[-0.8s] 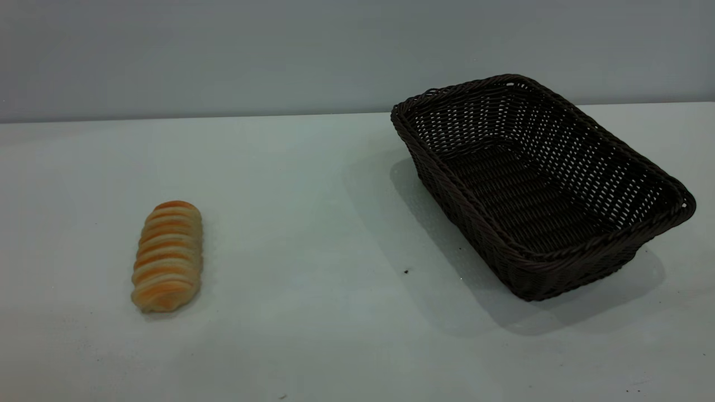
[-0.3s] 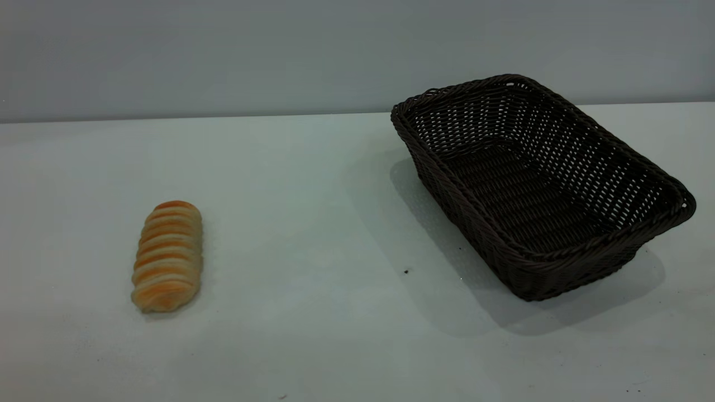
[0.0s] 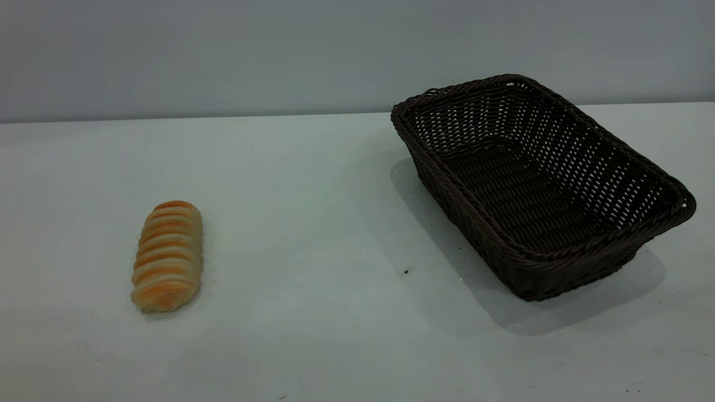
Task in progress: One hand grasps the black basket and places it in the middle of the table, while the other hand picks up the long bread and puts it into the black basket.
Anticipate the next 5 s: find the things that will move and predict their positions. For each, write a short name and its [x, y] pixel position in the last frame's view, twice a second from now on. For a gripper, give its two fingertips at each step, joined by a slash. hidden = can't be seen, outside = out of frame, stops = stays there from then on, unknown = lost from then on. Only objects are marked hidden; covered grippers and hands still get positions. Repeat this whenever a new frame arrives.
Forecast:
black wicker basket: [538, 185] [538, 185] [538, 185] [538, 185] [537, 185] [520, 186] [502, 186] [458, 191] [373, 205] [374, 216] [374, 216]
robot's left gripper: outside outside outside outside outside outside outside outside outside outside [43, 235]/[100, 231]
robot's right gripper: outside outside outside outside [589, 212]/[644, 260] [580, 235]/[621, 282] [593, 264]/[598, 271] [549, 205]/[555, 211] [486, 215]/[492, 217] [484, 199]/[508, 206] [566, 24]/[597, 36]

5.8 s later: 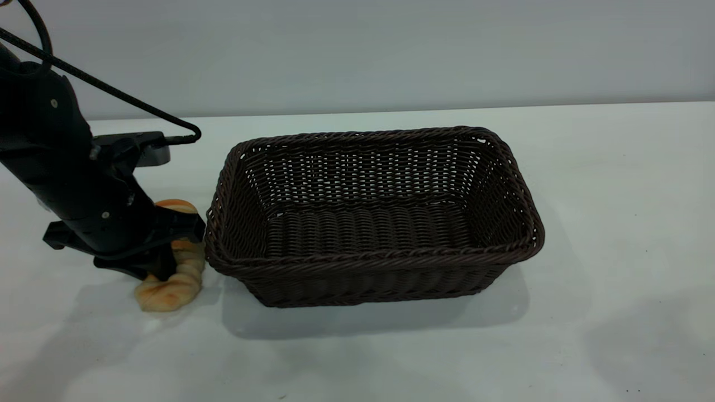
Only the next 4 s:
long ridged bread: [171, 256] [197, 149] [301, 121] [346, 215] [332, 230] stops
robot's left gripper: [156, 275]/[169, 275] [110, 176]/[118, 177] [279, 140]/[285, 144] [321, 218]/[335, 230] [264, 120]/[308, 152] outside outside outside outside

